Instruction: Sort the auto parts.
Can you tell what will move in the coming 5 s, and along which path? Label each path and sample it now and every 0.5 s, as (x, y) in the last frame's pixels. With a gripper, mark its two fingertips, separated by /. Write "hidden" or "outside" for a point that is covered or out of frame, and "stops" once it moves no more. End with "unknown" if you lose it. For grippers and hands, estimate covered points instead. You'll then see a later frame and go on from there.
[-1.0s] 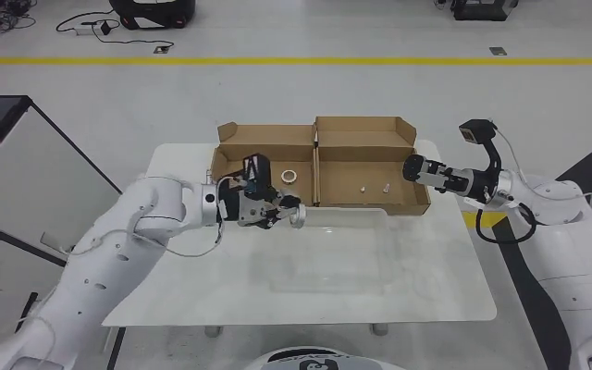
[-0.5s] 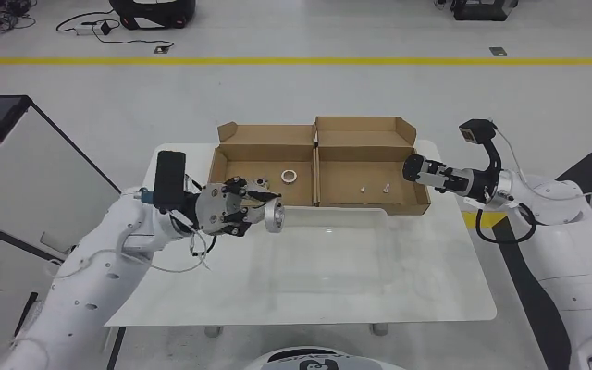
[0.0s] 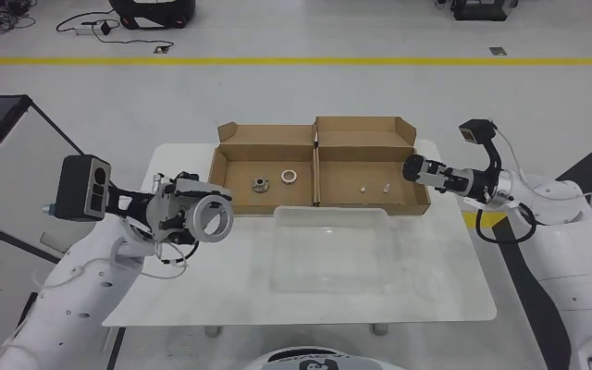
silver metal ring: (211, 218) (204, 218) (201, 218) (162, 213) (190, 223) (171, 221) (166, 219) (178, 212) (178, 212) (272, 163) (297, 123)
robot's left gripper: (217, 196)/(217, 198) (208, 194)/(207, 196) (208, 194)/(207, 196) (179, 188)/(178, 190) (186, 198)/(186, 200) (196, 200)/(195, 202) (160, 191)/(159, 193) (185, 186)/(185, 189) (185, 186)/(185, 189) (280, 150)/(280, 152) (305, 105)/(306, 106)

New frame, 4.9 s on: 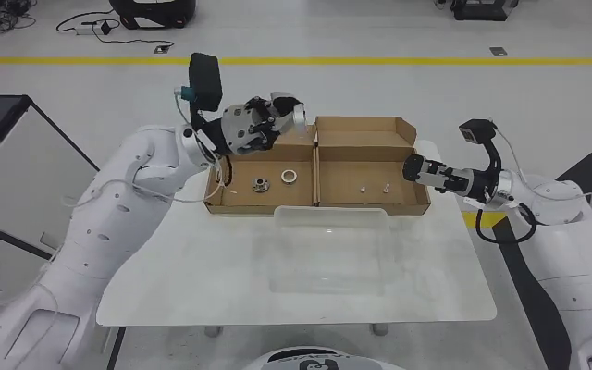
silver metal ring: (300, 119) (288, 139) (278, 156) (261, 166) (249, 176) (242, 184) (238, 188) (239, 192) stops
robot's left gripper: (303, 108)/(303, 109) (292, 123)/(292, 124) (277, 150)/(278, 151) (261, 158)/(261, 158) (246, 172)/(246, 173) (242, 178)/(242, 179) (239, 184)/(239, 184) (239, 179)/(238, 192) (241, 155)/(241, 193) (263, 130)/(265, 176) (297, 121)/(298, 175)

